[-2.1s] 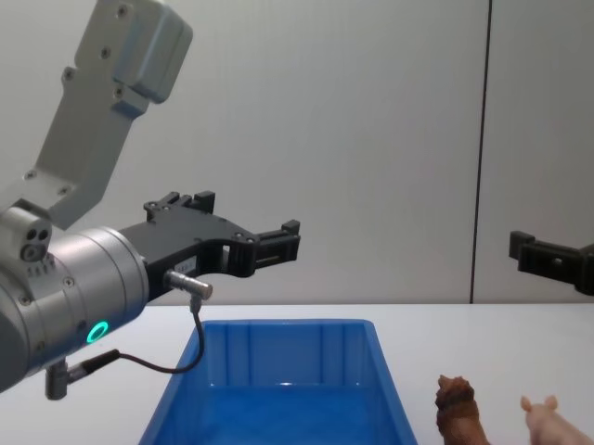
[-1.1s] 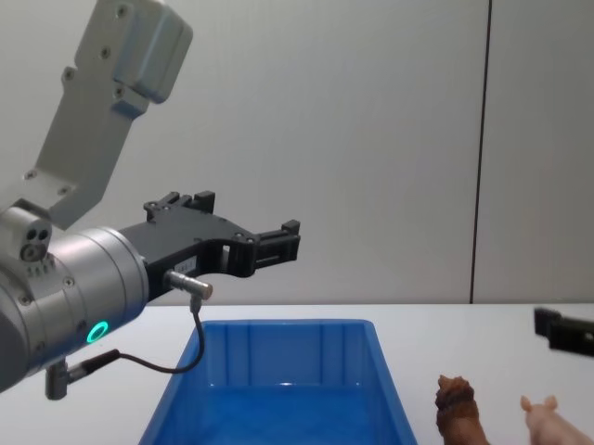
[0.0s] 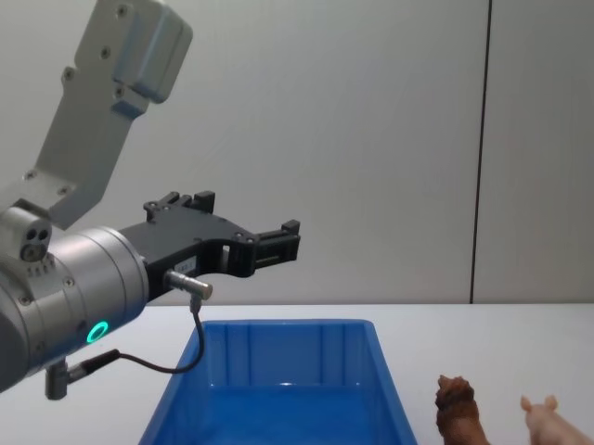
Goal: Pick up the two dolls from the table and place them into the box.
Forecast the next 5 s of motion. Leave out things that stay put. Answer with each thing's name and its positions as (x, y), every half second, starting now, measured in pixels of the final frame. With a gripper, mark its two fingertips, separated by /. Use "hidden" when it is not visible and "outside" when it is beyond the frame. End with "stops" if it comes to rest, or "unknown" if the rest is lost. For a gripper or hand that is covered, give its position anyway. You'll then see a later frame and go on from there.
pink toy pig: (562, 433) (558, 428) (555, 380) (510, 300) (409, 314) (303, 395) (262, 394) stops
brown toy lion: (462, 427) (462, 427) (462, 427) (462, 427) (462, 427) (462, 427) (462, 427) (462, 427) (462, 427) (462, 427) (447, 372)
right gripper: outside outside (545, 383)/(577, 369) (503, 334)/(535, 321) (412, 293)/(448, 282) (347, 299)/(397, 284) (372, 317)/(436, 295) (446, 351)/(510, 329) (454, 426)/(519, 399) (445, 443)/(499, 439) (434, 393)/(478, 389)

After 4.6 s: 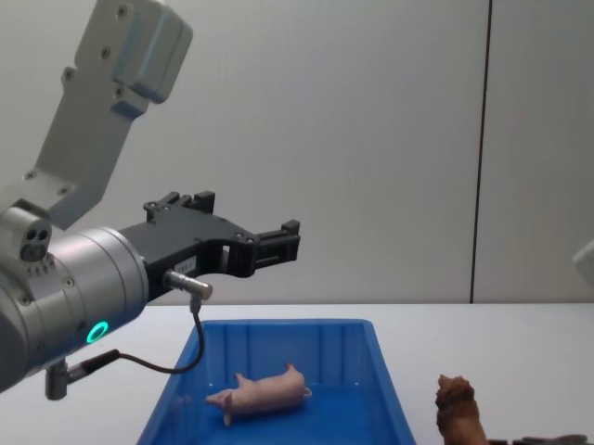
brown toy lion: (462, 427) (443, 359) (424, 290) (388, 278) (325, 353) (262, 427) stops
left gripper: (206, 202)/(292, 232) (206, 202)/(292, 232) (206, 202)/(292, 232) (206, 202)/(292, 232) (206, 202)/(292, 232) (206, 202)/(292, 232) (200, 206)/(286, 236) (136, 245)/(226, 277) (45, 327)/(142, 358) (13, 389)/(110, 421) (13, 405)/(93, 432)
right gripper: (444, 443)/(494, 443) (432, 380)/(473, 375) (420, 315)/(453, 306) (403, 281)/(437, 268) (378, 295)/(427, 278) (354, 310)/(418, 288) (427, 322)/(488, 296) (457, 327)/(518, 300) (466, 328)/(526, 300) stops

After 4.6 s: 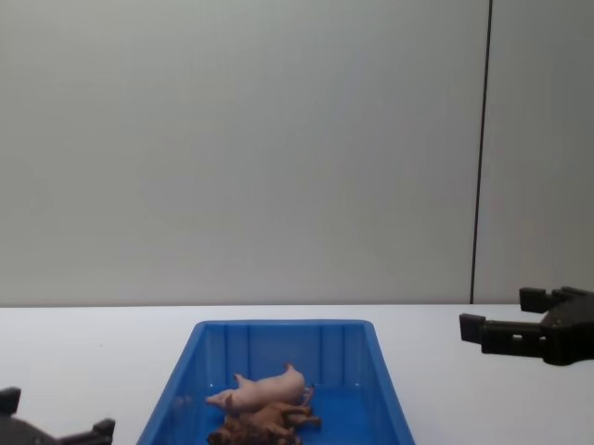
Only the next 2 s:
blue ball: hidden hidden hidden (45, 402) (84, 313)
left gripper: (10, 400)/(106, 432) (13, 406)/(90, 432) (16, 412)/(75, 431) (28, 396)/(71, 409) (67, 310)/(108, 322)

